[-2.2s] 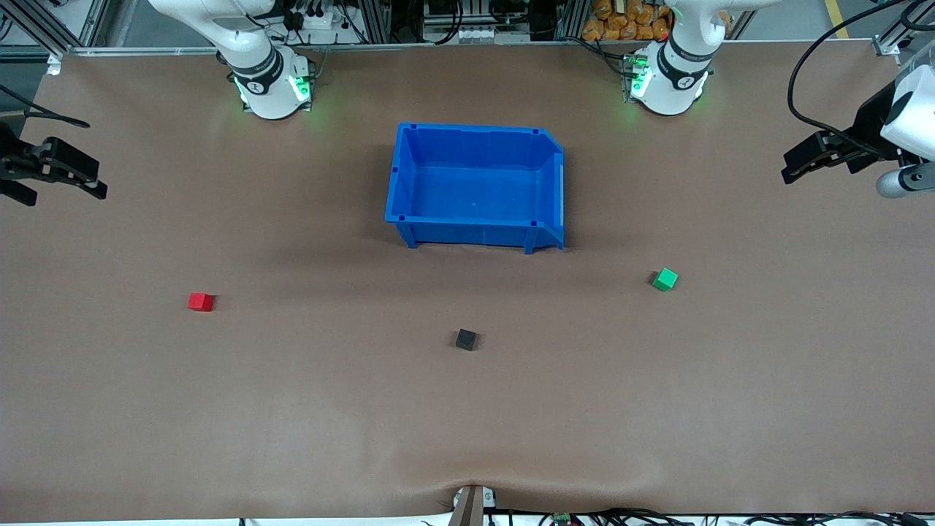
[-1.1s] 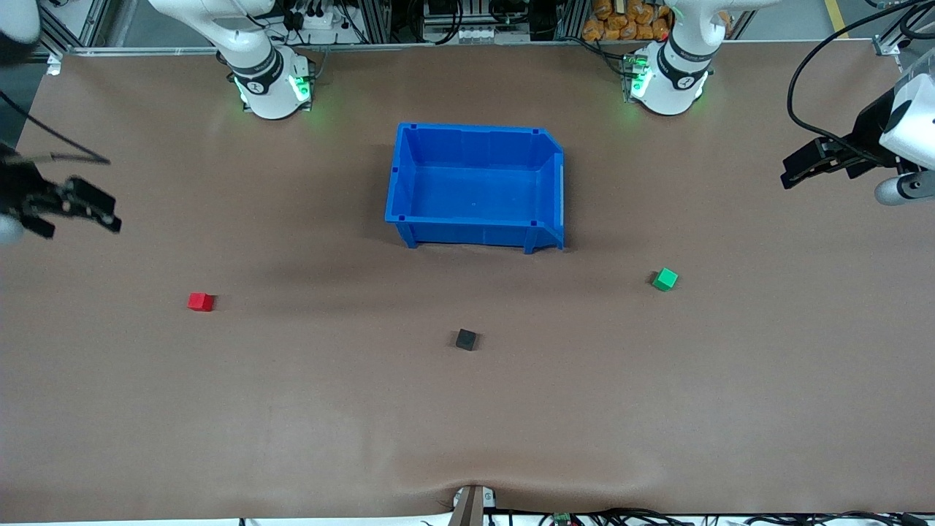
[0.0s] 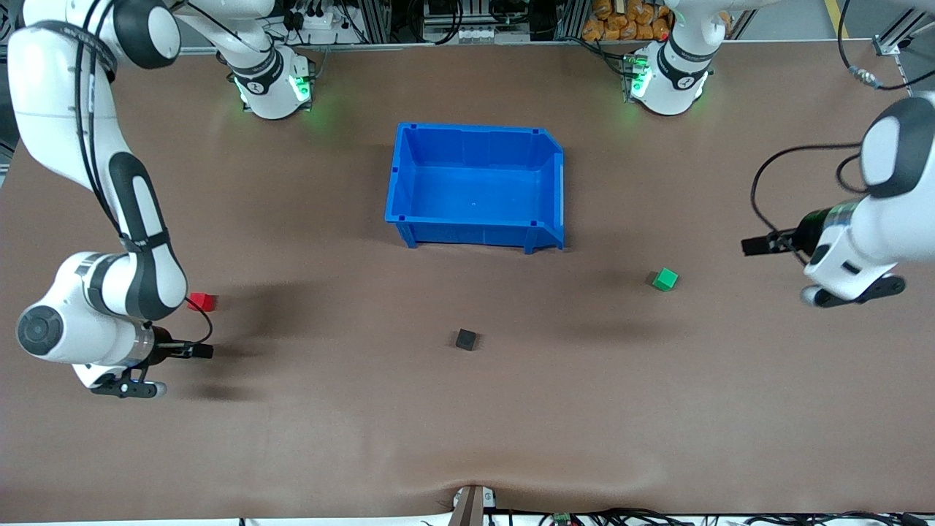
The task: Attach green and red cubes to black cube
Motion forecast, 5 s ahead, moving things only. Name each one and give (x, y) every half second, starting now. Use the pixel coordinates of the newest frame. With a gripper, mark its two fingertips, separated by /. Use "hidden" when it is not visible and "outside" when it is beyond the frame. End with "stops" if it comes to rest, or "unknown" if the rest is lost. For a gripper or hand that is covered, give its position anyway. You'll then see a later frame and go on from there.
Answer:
red cube: (200, 302) (200, 302) (205, 302) (220, 304) (303, 319) (386, 333) (438, 339) (452, 333) (464, 333) stops
robot's left gripper: (748, 248)/(797, 238) (708, 264)/(752, 249) (697, 277)/(734, 255) (694, 288)/(724, 260) (686, 291)/(710, 262) (676, 292)/(695, 261) (675, 293)/(692, 263) (673, 293)/(690, 263) (670, 293)/(686, 263) (665, 295)/(680, 265) (664, 292)/(677, 269)
robot's right gripper: (169, 347)/(207, 351) (168, 315)/(204, 320) (197, 301)/(211, 303) (206, 306)/(219, 311) (300, 314)/(308, 328) (391, 327)/(393, 345) (433, 331)/(432, 348) (448, 325)/(446, 342) (459, 326)/(458, 342) (445, 326)/(444, 363) (342, 339)/(356, 379)

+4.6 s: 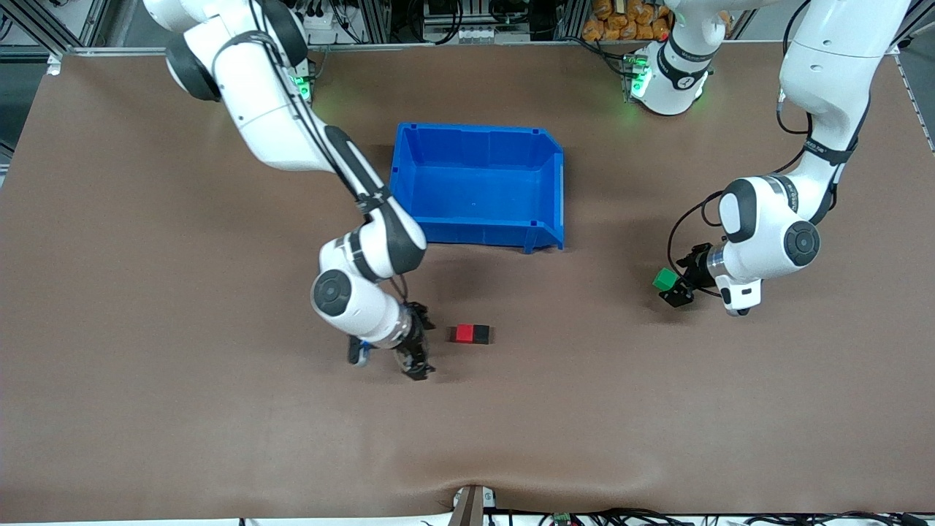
green cube: (665, 279) (665, 278) (654, 288) (622, 314) (587, 334) (563, 339) (541, 342) (523, 342) (506, 342) (498, 339) (495, 336)
robot's left gripper: (665, 295)/(680, 265) (665, 290)/(675, 271) (662, 294)/(668, 280) (622, 325)/(625, 309) (584, 343)/(586, 326) (562, 346)/(562, 329) (549, 355)/(548, 338) (527, 355)/(525, 338) (510, 351)/(509, 335) (504, 348)/(504, 331) (499, 343)/(499, 327)
robot's right gripper: (432, 329)/(432, 368) (318, 346)/(334, 385) (177, 372)/(211, 391) (62, 304)/(111, 312) (82, 222)/(131, 221) (45, 200)/(109, 198) (41, 207)/(108, 204) (48, 201)/(114, 197) (38, 201)/(105, 197) (29, 200)/(96, 197) (29, 200)/(96, 197)

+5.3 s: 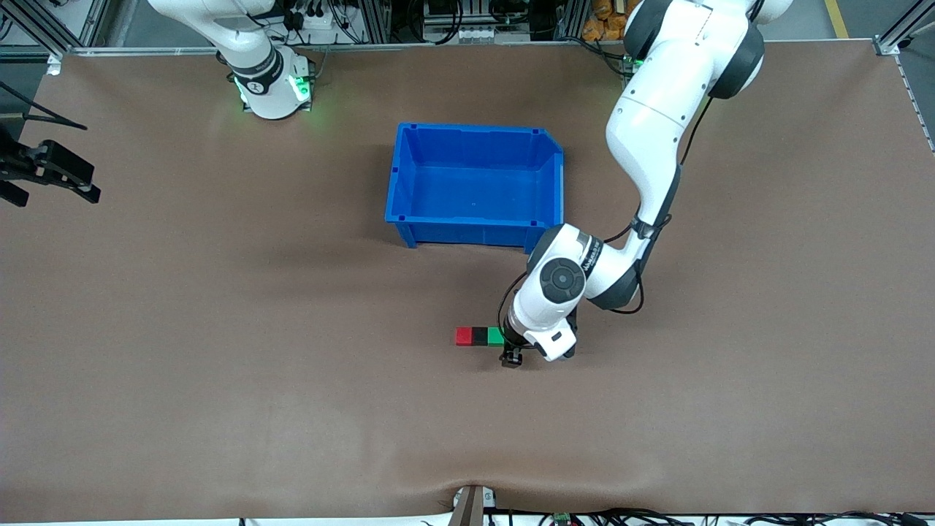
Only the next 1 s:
robot's left gripper: (504, 355)/(507, 328) (542, 344)/(567, 307) (645, 291)/(695, 265)

